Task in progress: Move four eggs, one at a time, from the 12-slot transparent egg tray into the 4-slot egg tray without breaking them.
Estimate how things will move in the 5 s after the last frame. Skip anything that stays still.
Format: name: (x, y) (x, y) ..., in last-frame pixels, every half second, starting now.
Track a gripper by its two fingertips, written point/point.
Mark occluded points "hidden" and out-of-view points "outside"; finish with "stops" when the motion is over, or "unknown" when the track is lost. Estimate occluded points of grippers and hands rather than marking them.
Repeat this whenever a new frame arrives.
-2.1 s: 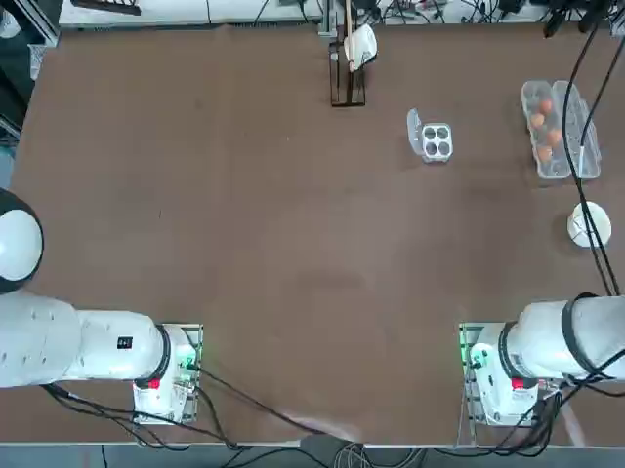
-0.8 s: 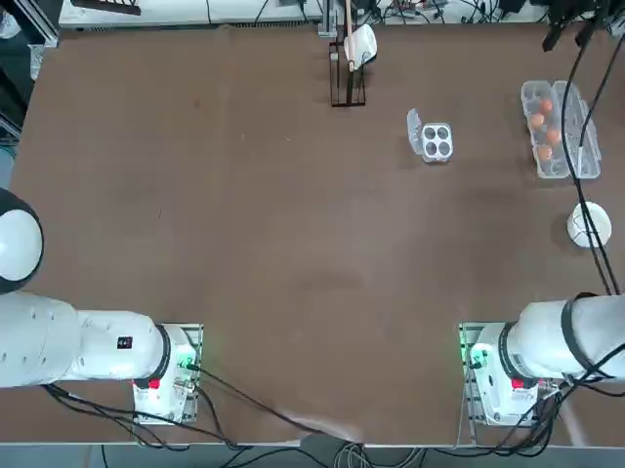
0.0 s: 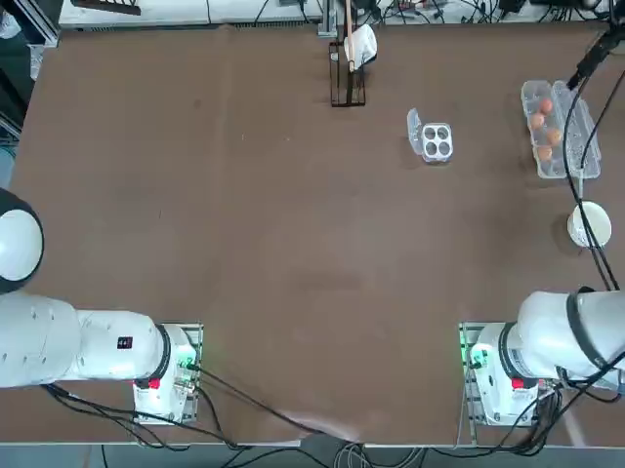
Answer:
right gripper: (569, 89)/(583, 75) (554, 104)/(564, 83) (556, 123)/(561, 97) (549, 145)/(552, 120) (545, 160)/(546, 133) (543, 169)/(543, 142) (542, 170)/(542, 143) (542, 168)/(541, 143) (541, 165)/(540, 143) (541, 163)/(540, 143) (547, 157)/(546, 137)

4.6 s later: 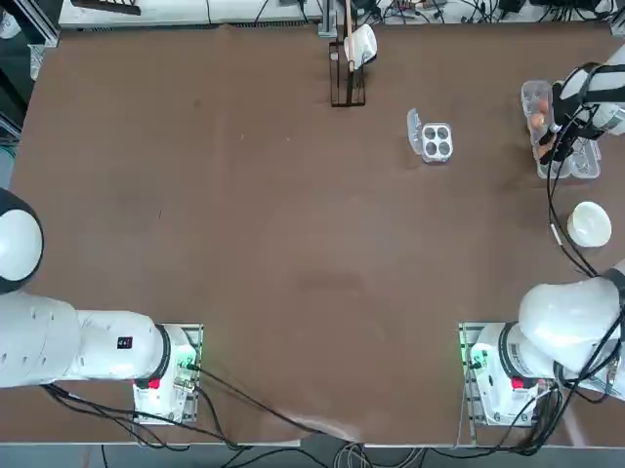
brown egg: (545, 151) (552, 143) (557, 133) (526, 114) (488, 103) (451, 111) (437, 120) (435, 131) (435, 138) (434, 141) (433, 144)
right gripper: (541, 163)/(540, 143) (549, 154)/(548, 135) (554, 143)/(554, 123) (521, 122)/(526, 106) (480, 108)/(489, 97) (443, 115)/(456, 104) (429, 124)/(444, 114) (427, 135)/(442, 124) (428, 142)/(442, 131) (428, 144)/(442, 133) (427, 146)/(443, 136)

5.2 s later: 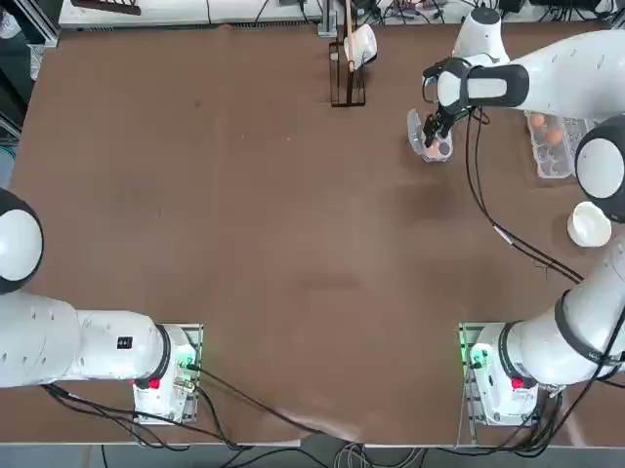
right gripper: (427, 146)/(444, 137) (429, 138)/(452, 123) (456, 130)/(477, 113) (492, 122)/(507, 103) (527, 115)/(537, 93) (541, 120)/(545, 94) (541, 126)/(542, 99) (540, 132)/(540, 105) (539, 136)/(538, 109) stops

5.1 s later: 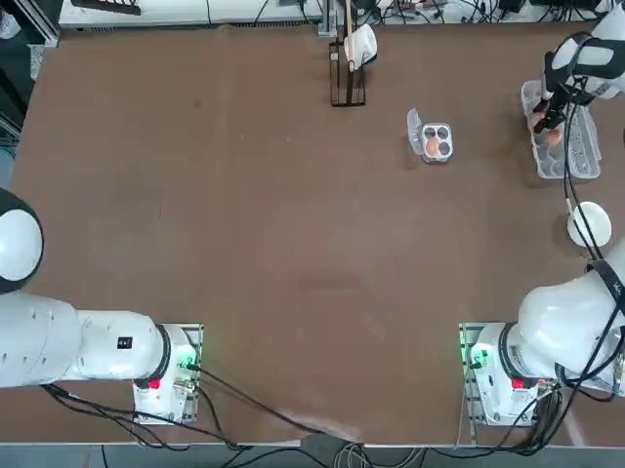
brown egg: (537, 120) (542, 115) (537, 106) (508, 98) (474, 99) (449, 104) (435, 112) (433, 118) (433, 123) (433, 128) (432, 130)
right gripper: (535, 132)/(534, 111) (541, 127)/(539, 107) (535, 116)/(537, 97) (504, 106)/(511, 91) (468, 105)/(479, 94) (441, 109)/(457, 99) (428, 116)/(444, 107) (426, 122)/(442, 113) (426, 127)/(442, 119) (426, 133)/(442, 125) (425, 133)/(443, 124)

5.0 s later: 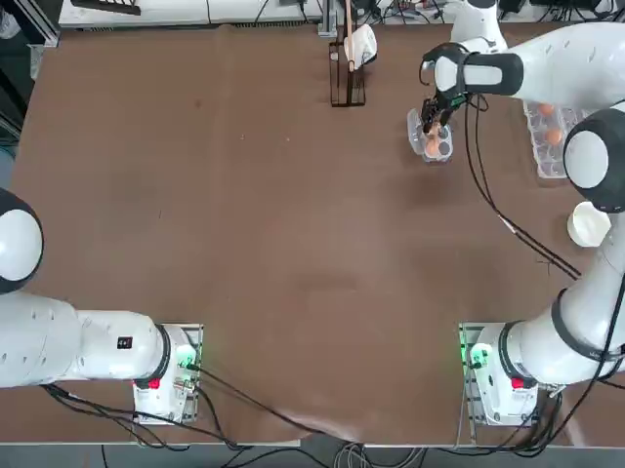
right gripper: (425, 133)/(443, 124) (431, 119)/(454, 111) (459, 103)/(482, 95) (498, 98)/(518, 86) (531, 109)/(543, 90) (551, 115)/(556, 90) (553, 110)/(554, 84) (550, 110)/(549, 84) (548, 114)/(547, 90) (547, 119)/(546, 96) (547, 120)/(546, 98)

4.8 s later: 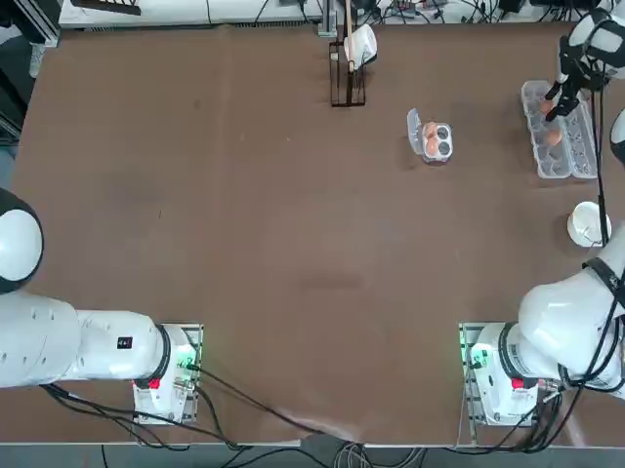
brown egg: (546, 105) (546, 105) (546, 105) (545, 106) (546, 104) (551, 95) (556, 86) (552, 79) (530, 79) (504, 89) (477, 102)
right gripper: (547, 120)/(546, 98) (547, 120)/(546, 98) (546, 119)/(545, 97) (545, 118)/(544, 97) (546, 116)/(545, 95) (551, 106)/(550, 86) (555, 97)/(555, 77) (552, 88)/(551, 69) (527, 84)/(531, 70) (498, 93)/(507, 81) (470, 105)/(484, 95)

